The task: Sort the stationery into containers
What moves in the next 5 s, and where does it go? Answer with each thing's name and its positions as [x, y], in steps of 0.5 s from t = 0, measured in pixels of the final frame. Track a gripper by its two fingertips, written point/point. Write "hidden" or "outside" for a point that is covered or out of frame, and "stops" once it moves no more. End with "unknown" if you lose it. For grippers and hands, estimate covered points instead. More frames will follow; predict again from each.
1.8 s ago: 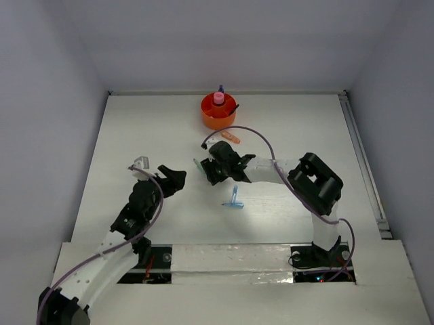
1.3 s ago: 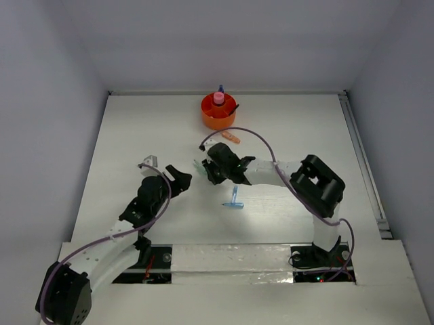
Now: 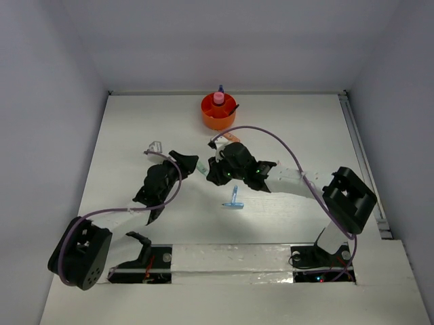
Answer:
green highlighter: [201, 168] [200, 169] [200, 168] [202, 157] [199, 157] [198, 157] [201, 160] [203, 162] stops
clear green cap: [206, 171] [206, 172] [206, 171] [210, 162] [208, 161] [206, 162] [209, 157] [207, 152] [206, 150] [205, 154] [205, 158]
robot's left gripper: [190, 159]/[196, 156] [195, 156]/[197, 155] [182, 149]/[193, 147] [184, 163]/[194, 164] [194, 162]/[205, 166] [200, 161]/[203, 161] [201, 164]/[203, 165] [205, 167]/[207, 169] stops
robot's right gripper: [207, 178]/[209, 176] [206, 178]/[209, 175] [211, 183]/[214, 180] [216, 166]/[219, 164] [214, 169]/[216, 167] [214, 168]/[216, 167] [215, 155]/[218, 154] [209, 141]/[212, 139] [204, 139]/[207, 138] [201, 146]/[204, 145] [203, 152]/[205, 150]

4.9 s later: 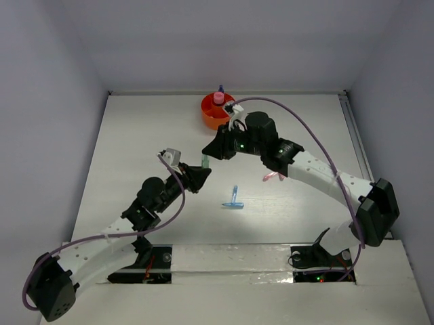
green highlighter: [205, 164] [206, 165] [207, 163] [197, 143] [199, 117] [204, 97] hidden hidden hidden hidden hidden
clear green cap: [205, 158] [206, 159] [207, 157] [199, 138] hidden hidden hidden hidden hidden hidden hidden
small blue-capped bottle: [221, 91] [221, 91] [221, 91] [221, 91] hidden hidden hidden hidden [208, 99] [208, 104] [210, 107]
black-handled scissors: hidden hidden [233, 110] hidden hidden hidden hidden [233, 110] hidden hidden [212, 94]
robot's left gripper: [207, 166]/[209, 167] [208, 166]/[210, 167] [211, 169]/[213, 170] [197, 151]/[213, 156] [178, 155]/[197, 160] [159, 148]/[183, 153] stops
robot's right gripper: [203, 152]/[205, 151] [204, 154]/[207, 152] [209, 159]/[212, 157] [196, 132]/[199, 132] [202, 106]/[203, 105] [204, 90]/[206, 90] [206, 98]/[208, 98] [212, 109]/[213, 109] [215, 111]/[216, 110] [221, 114]/[223, 113] [218, 111]/[235, 107]

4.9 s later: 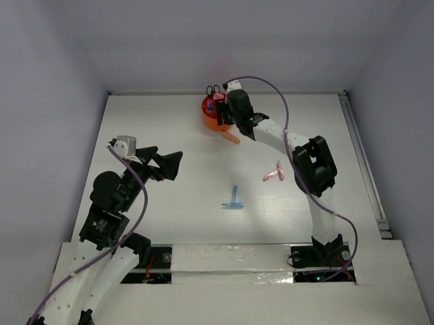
orange highlighter: [231, 137] [231, 137] [230, 137] [226, 138] [224, 139] [225, 140] [225, 141] [221, 148] [212, 160] [206, 152] [200, 154]
clear orange cap: [229, 136] [229, 136] [229, 136] [226, 137] [224, 139] [225, 139] [226, 140] [223, 149] [218, 164] [213, 156] [208, 159]
robot's left gripper: [158, 146]/[182, 151] [159, 146]/[183, 151] [160, 146]/[183, 152] [160, 146]/[183, 152] [160, 147]/[183, 152] [166, 153]/[186, 153] [170, 153]/[189, 153] [183, 161]/[195, 159] [194, 158]/[204, 156] [194, 162]/[202, 164] [192, 159]/[202, 162]
robot's right gripper: [218, 115]/[233, 111] [233, 118]/[237, 117] [234, 139]/[248, 133] [230, 143]/[237, 139] [226, 148]/[231, 145] [226, 150]/[233, 146] [229, 149]/[234, 147] [233, 157]/[236, 155] [221, 171]/[224, 169] [215, 162]/[218, 160] [213, 167]/[215, 165]

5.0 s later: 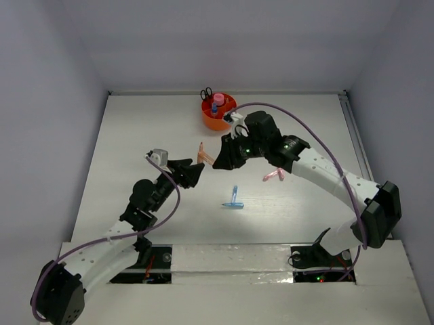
orange highlighter: [200, 154] [199, 156] [198, 157] [204, 161] [205, 163] [205, 165] [204, 163] [205, 162] [206, 164] stops
robot's left gripper: [192, 159]/[202, 162] [197, 158]/[202, 160] [201, 161]/[204, 162] [205, 165]/[207, 166] [205, 168]/[207, 169] [205, 169]/[207, 170] [206, 164]/[208, 165] [205, 165]/[207, 166] [208, 165]/[210, 166] [208, 165]/[210, 166] [211, 166]/[214, 167]
robot's right gripper: [213, 166]/[215, 164] [212, 169]/[215, 167] [214, 166]/[216, 164] [213, 141]/[217, 139] [205, 137]/[208, 135] [201, 143]/[204, 141] [207, 149]/[210, 147] [204, 152]/[207, 151] [205, 154]/[208, 153] [204, 156]/[207, 155] [212, 160]/[215, 159]

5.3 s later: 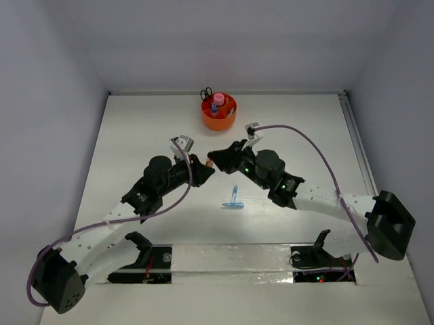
orange highlighter: [209, 165] [208, 162] [212, 165] [217, 167] [217, 165] [215, 145] [228, 109] [231, 103] [231, 110] stops
clear orange cap: [210, 160] [208, 157] [211, 159] [216, 162] [216, 159] [216, 138] [229, 104] [232, 99] [232, 107] stops
robot's left gripper: [210, 165]/[213, 166] [207, 153]/[209, 154] [217, 171]/[219, 172] [222, 173]/[223, 174] [222, 171]/[223, 173] [198, 164]/[212, 173] [188, 171]/[205, 176] [186, 172]/[204, 176] [186, 172]/[204, 176] [184, 164]/[203, 165] [184, 166]/[203, 167]
robot's right gripper: [208, 157]/[211, 156] [211, 171]/[220, 169] [219, 155]/[225, 146] [216, 162]/[216, 155] [214, 160]/[214, 159] [214, 129]/[215, 128] [233, 91]/[234, 92] [232, 92]/[234, 92] [229, 96]/[240, 96] [226, 165]/[232, 162] [233, 201]/[242, 194]

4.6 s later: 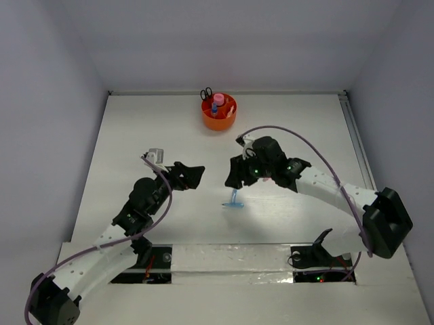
blue highlighter: [233, 204] [234, 204] [235, 204] [238, 203] [234, 193] [218, 165] [204, 159] stops
clear blue cap: [235, 194] [234, 194] [234, 194] [234, 193] [229, 182] [214, 151] [202, 146] [197, 146] [197, 143] [198, 143] [201, 145]
robot's left gripper: [185, 165]/[203, 166] [184, 166]/[203, 167] [186, 171]/[204, 172] [188, 173]/[206, 174] [188, 173]/[206, 175] [198, 167]/[207, 172] [199, 160]/[208, 167] [204, 162]/[209, 167] [203, 164]/[206, 168] [205, 167]/[207, 169] [205, 169]/[207, 171]
robot's right gripper: [226, 182]/[235, 177] [233, 203]/[243, 197] [227, 194]/[237, 191] [229, 192]/[235, 190] [227, 181]/[229, 181] [210, 141]/[211, 141] [194, 141]/[195, 141] [193, 141]/[194, 141] [194, 138]/[194, 138] [194, 138]/[194, 138] [198, 141]/[198, 141]

